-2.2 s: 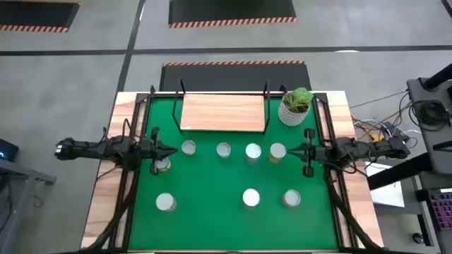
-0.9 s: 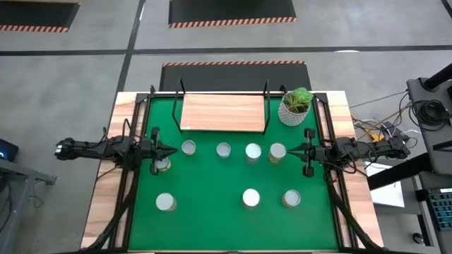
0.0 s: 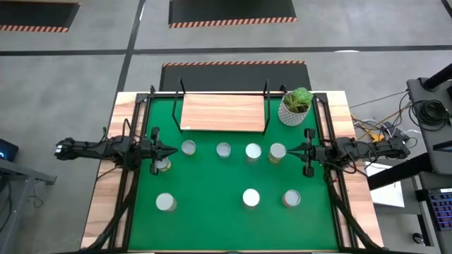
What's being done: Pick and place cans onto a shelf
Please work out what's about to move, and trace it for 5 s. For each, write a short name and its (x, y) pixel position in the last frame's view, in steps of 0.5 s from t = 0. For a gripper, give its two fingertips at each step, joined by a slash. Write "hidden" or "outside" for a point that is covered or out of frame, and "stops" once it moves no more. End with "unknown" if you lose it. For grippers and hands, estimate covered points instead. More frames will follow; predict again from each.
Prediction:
robot's left gripper: (178, 150)/(178, 150) (178, 150)/(178, 150) (174, 147)/(174, 147) (154, 133)/(154, 133) (178, 128)/(178, 128) (210, 144)/(210, 144) (216, 156)/(216, 156) (226, 156)/(227, 162) (225, 146)/(228, 160) (224, 142)/(227, 154) (223, 142)/(226, 155)
robot's right gripper: (289, 153)/(289, 153) (289, 153)/(289, 153) (290, 152)/(290, 152) (299, 145)/(299, 145) (306, 131)/(306, 131) (306, 120)/(306, 120) (303, 117)/(303, 117) stops

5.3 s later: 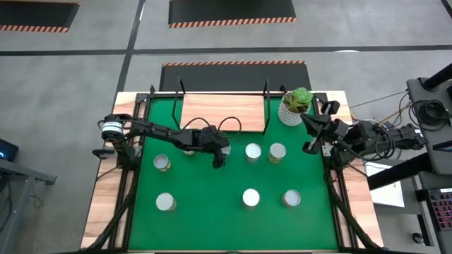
small silver-topped can with pink label: (223, 151) (224, 156) (225, 157) (225, 156) (223, 154) (218, 146) (206, 119) (206, 121) hidden hidden hidden
robot's left gripper: (224, 145)/(227, 156) (225, 152)/(227, 164) (226, 149)/(227, 164) (225, 147)/(227, 162) (225, 147)/(227, 161) (219, 140)/(220, 154) (203, 115)/(209, 126) (203, 115)/(209, 127) (207, 108)/(211, 122) (207, 121)/(207, 122) (200, 115)/(200, 115)

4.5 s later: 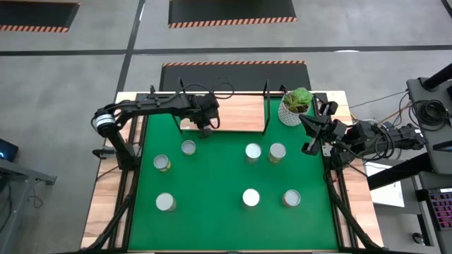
robot's left gripper: (207, 121)/(207, 121) (201, 116)/(201, 116) (205, 110)/(205, 110) (199, 116)/(199, 116) (198, 110)/(198, 110) (196, 106)/(196, 106) (209, 119)/(209, 119) (196, 159)/(196, 160) (187, 154)/(194, 160) (184, 145)/(196, 154) (183, 143)/(194, 151)

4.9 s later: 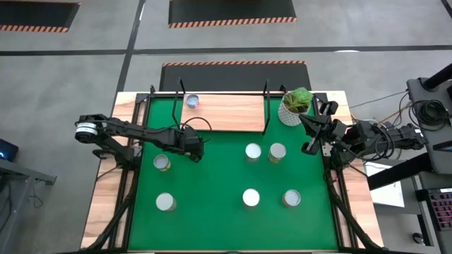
small silver-topped can with yellowish label: (189, 148) (189, 148) (192, 151) hidden (198, 126) hidden hidden hidden hidden hidden hidden
robot's left gripper: (183, 143)/(195, 151) (183, 145)/(194, 152) (190, 147)/(200, 153) (202, 126)/(212, 133) (197, 119)/(207, 125) (196, 116)/(206, 122) (194, 114)/(205, 121) (197, 114)/(209, 122) (202, 117)/(203, 118) (196, 120)/(196, 120) (198, 119)/(198, 119)

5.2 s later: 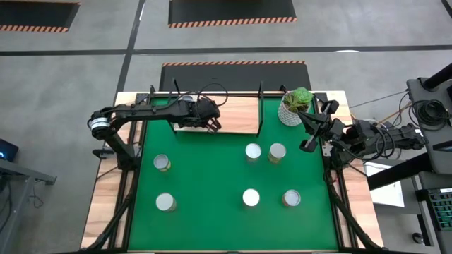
robot's left gripper: (205, 117)/(205, 117) (208, 124)/(208, 125) (204, 123)/(204, 123) (195, 122)/(195, 122) (192, 122)/(192, 122) (195, 110)/(195, 110) (211, 131)/(211, 131) (205, 108)/(205, 108) (188, 106)/(188, 106) (187, 112)/(187, 112) (187, 116)/(187, 116)

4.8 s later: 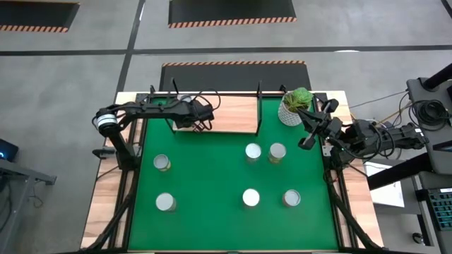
robot's left gripper: (187, 115)/(187, 115) (187, 117)/(187, 117) (185, 117)/(185, 117) (184, 121)/(185, 121) (185, 122)/(185, 122) (195, 128)/(195, 128) (214, 166)/(214, 166) (198, 150)/(198, 150) (192, 143)/(192, 143) stops
robot's right gripper: (297, 110)/(297, 110) (297, 111)/(297, 110) (297, 111)/(297, 111) (297, 111)/(297, 111) (297, 111)/(297, 111) (297, 111)/(297, 111) (280, 129)/(280, 129) (253, 138)/(253, 138) (252, 154)/(252, 154) (248, 151)/(250, 145) (251, 160)/(254, 145)

